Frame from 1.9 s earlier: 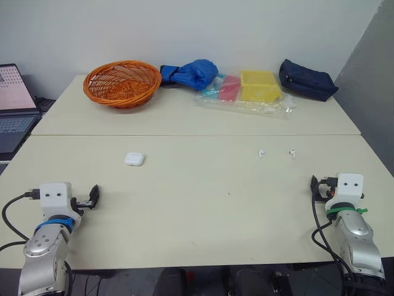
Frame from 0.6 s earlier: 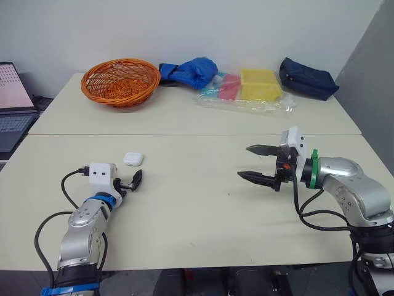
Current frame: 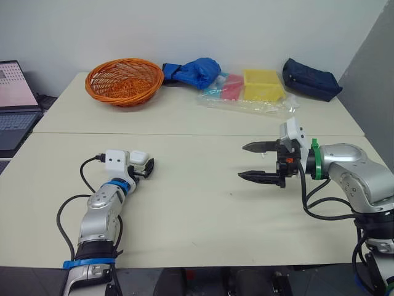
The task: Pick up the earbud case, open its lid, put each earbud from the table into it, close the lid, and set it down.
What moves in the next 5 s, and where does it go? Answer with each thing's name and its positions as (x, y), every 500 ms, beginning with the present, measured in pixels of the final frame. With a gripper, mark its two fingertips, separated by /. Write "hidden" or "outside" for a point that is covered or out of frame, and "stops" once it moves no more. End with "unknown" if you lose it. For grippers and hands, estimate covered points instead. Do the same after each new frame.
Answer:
white earbud case: (139, 158) (159, 136) (179, 115) (192, 111) (202, 119) (204, 121) (209, 124) (207, 127) (203, 131) (200, 134) (200, 134)
left gripper: (125, 158)/(153, 158) (149, 131)/(171, 141) (173, 103)/(189, 125) (190, 98)/(200, 124) (201, 106)/(206, 134) (203, 108)/(207, 136) (190, 103)/(192, 137) (191, 108)/(191, 138) (196, 116)/(195, 138) (200, 122)/(198, 138) (197, 126)/(197, 139)
right gripper: (238, 175)/(242, 148) (230, 163)/(234, 140) (222, 151)/(226, 132) (211, 141)/(216, 126) (197, 131)/(205, 122) (196, 129)/(203, 122) (203, 133)/(208, 124) (202, 136)/(207, 126) (199, 139)/(205, 128) (196, 142)/(203, 130) (196, 142)/(203, 130)

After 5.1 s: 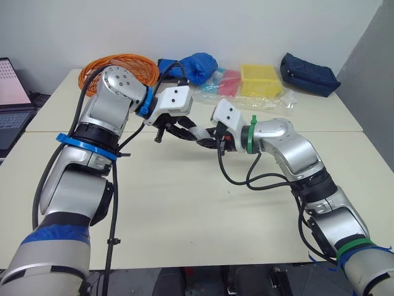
white earbud case: (199, 134) (198, 137) (206, 142) (207, 141) (207, 141) (206, 135) (182, 113) (169, 108) (163, 108) (160, 111) (158, 113)
white earbud: hidden (262, 153) (262, 153) (262, 153) (262, 153) (262, 153) (262, 153) (262, 153) (279, 164) (307, 182) (329, 193)
left gripper: (196, 126)/(197, 139) (194, 132)/(198, 143) (201, 138)/(209, 148) (201, 138)/(209, 148) (201, 138)/(210, 148) (200, 136)/(209, 145) (179, 116)/(189, 120) (167, 113)/(178, 115) (161, 113)/(173, 115) (158, 116)/(170, 117) (156, 118)/(168, 119)
right gripper: (196, 142)/(203, 130) (210, 134)/(220, 111) (212, 139)/(221, 107) (212, 144)/(220, 113) (212, 142)/(220, 112) (223, 128)/(236, 104) (254, 136)/(273, 125) (252, 146)/(266, 140) (270, 163)/(279, 158) (301, 184)/(304, 178) (324, 197)/(324, 191)

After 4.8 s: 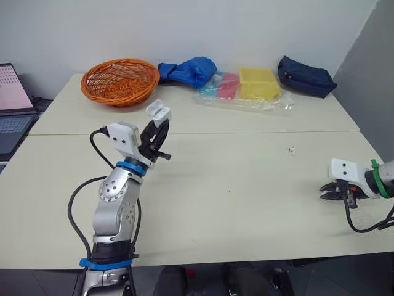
white earbud case: (159, 113) (158, 112) (159, 113) (158, 113) (159, 113) (162, 113) (171, 115) (180, 116) (188, 118) stops
white earbud: (324, 192) (337, 194) (341, 202) (345, 204) (344, 204) (333, 197) (281, 166) (230, 136) (189, 112) (189, 115) (192, 117)
left gripper: (156, 118)/(168, 119) (155, 118)/(167, 118) (156, 118)/(168, 119) (156, 118)/(167, 119) (156, 118)/(168, 119) (159, 119)/(171, 120) (168, 120)/(180, 122) (178, 121)/(189, 124) (186, 122)/(196, 127) stops
right gripper: (319, 197)/(319, 190) (332, 199)/(331, 192) (336, 207)/(335, 199) (339, 211)/(336, 192) (340, 209)/(339, 197) (331, 202)/(330, 194) (278, 170)/(280, 163) (225, 139)/(230, 133) (183, 115)/(190, 109) (183, 119)/(190, 112) (185, 119)/(195, 109)

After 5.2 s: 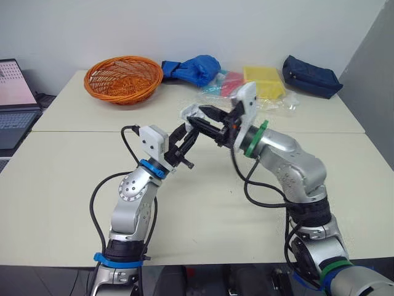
white earbud case: (191, 118) (182, 121) (183, 120) (184, 119) (189, 120) (191, 123) (192, 126) (193, 128) (193, 128) (194, 128) (199, 128)
white earbud: (193, 117) (180, 121) (182, 121) (183, 120) (188, 121) (189, 124) (191, 127) (192, 129) (192, 129) (193, 129) (198, 129)
white earbud: hidden (294, 152) (294, 152) (294, 152) (297, 166) (317, 180) (338, 194) (355, 205) (353, 204) (313, 180) (239, 129)
left gripper: (188, 123)/(198, 128) (178, 125)/(189, 128) (180, 124)/(191, 127) (180, 123)/(191, 126) (185, 125)/(196, 128) (187, 128)/(198, 131) (188, 130)/(199, 133) (189, 132)/(200, 135) (189, 132)/(200, 135) (190, 132)/(201, 135) (195, 133)/(206, 136)
right gripper: (187, 118)/(198, 107) (255, 116)/(267, 109) (284, 147)/(302, 144) (292, 152)/(299, 149) (292, 169)/(295, 163) (312, 184)/(314, 175) (332, 199)/(332, 186) (349, 212)/(347, 196) (351, 211)/(350, 198) (310, 185)/(312, 177) (235, 133)/(239, 125)

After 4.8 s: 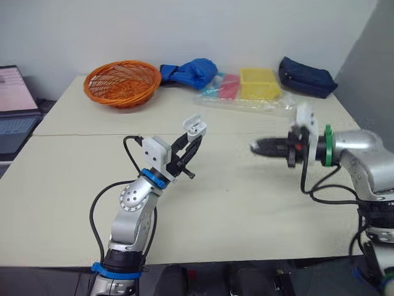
white earbud case: (195, 128) (205, 129) (207, 128) (210, 130) (210, 131) (210, 130) (212, 130) (211, 130) stops
white earbud: (194, 129) (203, 130) (205, 129) (207, 131) (207, 132) (208, 131) (208, 131) (208, 130) stops
white earbud: (254, 146) (217, 104) (220, 110) (219, 119) (219, 124) (219, 125) (220, 125) (220, 124) stops
left gripper: (191, 132)/(202, 136) (200, 134)/(212, 138) (203, 133)/(214, 136) (205, 135)/(216, 138) (205, 135)/(216, 139) (205, 135)/(217, 139) (206, 134)/(218, 138) (205, 134)/(217, 138) (205, 132)/(217, 136) stops
right gripper: (251, 150)/(254, 142) (211, 107)/(217, 100) (215, 113)/(222, 105) (214, 123)/(220, 114) (211, 130)/(220, 114) (218, 127)/(228, 108) (228, 122)/(233, 112) (229, 121)/(231, 118) (227, 122)/(229, 119) stops

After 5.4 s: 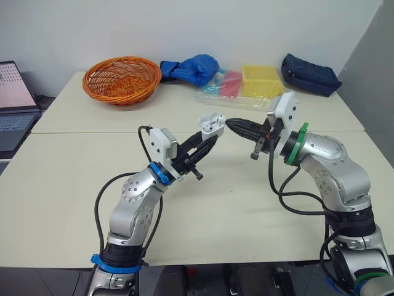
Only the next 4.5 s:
right gripper: (225, 122)/(227, 120) (225, 122)/(227, 119) (225, 122)/(227, 119) (225, 122)/(227, 119) (225, 122)/(227, 119) (235, 120)/(239, 113) (229, 121)/(234, 113) (223, 123)/(228, 113) (224, 127)/(229, 116) (226, 127)/(229, 121)

